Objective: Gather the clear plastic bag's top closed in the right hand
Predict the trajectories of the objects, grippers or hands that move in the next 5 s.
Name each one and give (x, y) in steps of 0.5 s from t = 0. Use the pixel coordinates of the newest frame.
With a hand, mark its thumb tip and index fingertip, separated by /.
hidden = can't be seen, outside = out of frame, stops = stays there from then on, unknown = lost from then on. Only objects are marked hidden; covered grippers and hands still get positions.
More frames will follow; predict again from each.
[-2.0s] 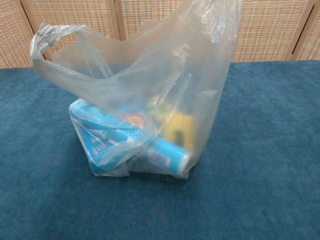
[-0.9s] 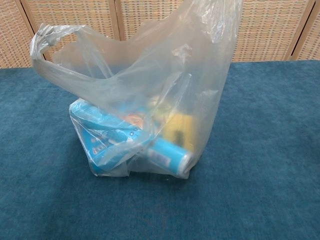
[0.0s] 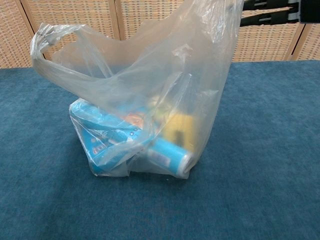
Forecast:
clear plastic bag with groceries: (142, 92) (140, 93) (137, 95) (134, 96) (133, 99) (134, 102) (135, 103) (135, 104) (135, 105) (136, 106) (139, 106)
right robot hand: (238, 0)/(222, 0) (192, 0)/(177, 0) (164, 0)/(149, 0) (138, 0)/(122, 0) (121, 9)/(104, 9) (124, 33)/(106, 30) (132, 45)/(114, 41) (134, 50)/(117, 44) (129, 49)/(113, 45) (126, 43)/(113, 41) (126, 41)/(113, 39)
left robot hand: outside outside outside outside outside outside outside (26, 74)/(26, 0) (64, 76)/(81, 1) (92, 90)/(123, 5) (112, 90)/(141, 2)

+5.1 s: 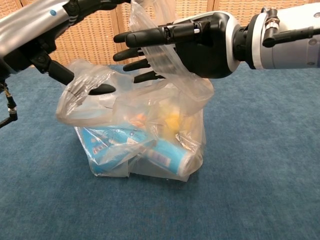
clear plastic bag with groceries: (139, 106) (141, 104) (137, 99) (133, 95) (131, 94) (129, 93) (128, 93) (127, 93) (128, 93) (130, 94) (131, 94)
right robot hand: (126, 41)/(114, 39) (129, 38)/(116, 37) (127, 33)/(114, 33) (118, 19)/(105, 21) (105, 11)/(92, 13) (86, 2)/(74, 2) (79, 0)/(65, 0) (74, 0)/(61, 0) (76, 0)/(61, 0) (80, 0)/(62, 0) (81, 0)/(62, 1)
left robot hand: (115, 89)/(144, 1) (123, 62)/(147, 0) (105, 20)/(119, 0) outside outside outside outside outside outside outside outside

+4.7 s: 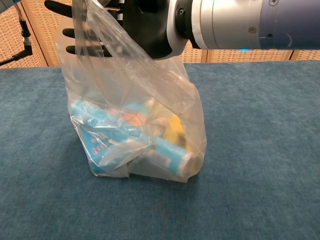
right robot hand: (80, 0)/(61, 0) (82, 0)/(63, 2) (81, 0)/(59, 4) (82, 0)/(60, 2) (82, 0)/(61, 0) (87, 0)/(67, 0) (89, 0)/(67, 0) (76, 0)/(53, 2) (81, 0)/(55, 0) (88, 0)/(63, 0) (90, 0)/(63, 0)

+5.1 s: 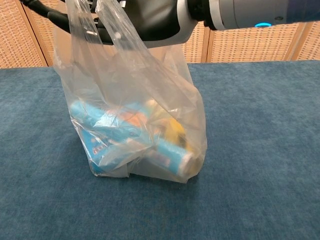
clear plastic bag with groceries: (130, 92) (130, 93) (130, 93) (131, 92) (132, 92) (132, 92) (127, 91) (122, 90) (121, 89) (125, 88) (130, 86)
right robot hand: (90, 0)/(63, 0) (80, 0)/(55, 0) (85, 0)/(59, 0) (96, 0)/(69, 0) (100, 0)/(74, 0) (99, 0)/(74, 0) (89, 0)/(64, 0) (82, 0)/(58, 0) outside outside outside
left robot hand: (69, 19)/(85, 0) outside (86, 16)/(102, 0) (91, 22)/(109, 0) (77, 18)/(94, 0) outside outside outside outside outside outside

